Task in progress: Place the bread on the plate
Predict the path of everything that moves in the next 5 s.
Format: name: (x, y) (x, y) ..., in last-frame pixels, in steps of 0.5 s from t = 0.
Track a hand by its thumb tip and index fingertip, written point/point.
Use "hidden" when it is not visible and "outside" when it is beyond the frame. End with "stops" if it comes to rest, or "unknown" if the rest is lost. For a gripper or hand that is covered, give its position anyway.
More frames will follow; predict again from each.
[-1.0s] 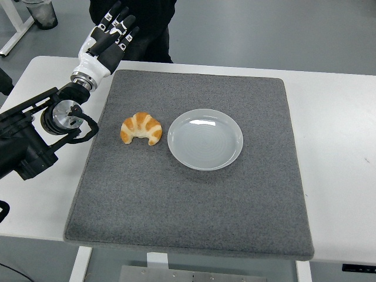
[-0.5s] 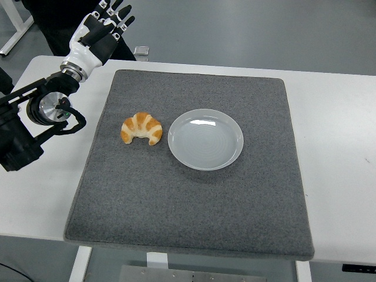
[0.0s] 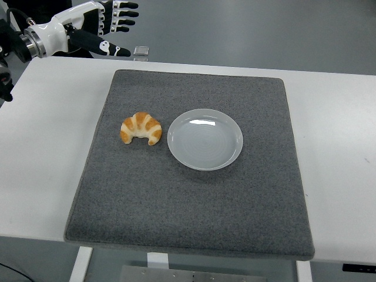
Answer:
croissant bread: (141, 127) (141, 127) (141, 127) (141, 127) (141, 127) (141, 128) (138, 129) (143, 122) (151, 96) (167, 61) (195, 92)
five-fingered robot hand: (130, 54)/(138, 6) (108, 121)/(136, 82) (121, 129)/(150, 94) (131, 136)/(159, 103) (136, 144)/(165, 113) (137, 144)/(164, 117) (140, 139)/(157, 123) (145, 132)/(161, 116) (153, 106)/(171, 91) (169, 73)/(190, 57) (195, 103)/(218, 90)

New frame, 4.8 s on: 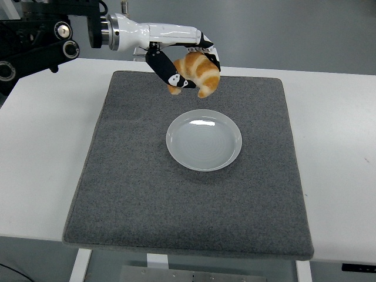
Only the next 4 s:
croissant bread: (195, 73) (194, 117) (190, 129) (193, 134) (193, 134) (193, 137) stops
five-fingered robot hand: (196, 86)/(220, 70) (193, 127)/(216, 116) (189, 138)/(210, 128) (193, 142)/(213, 132) (194, 142)/(214, 132) (190, 148)/(224, 122) (208, 99)/(236, 52) (176, 33)/(173, 8) (107, 24)/(107, 0)

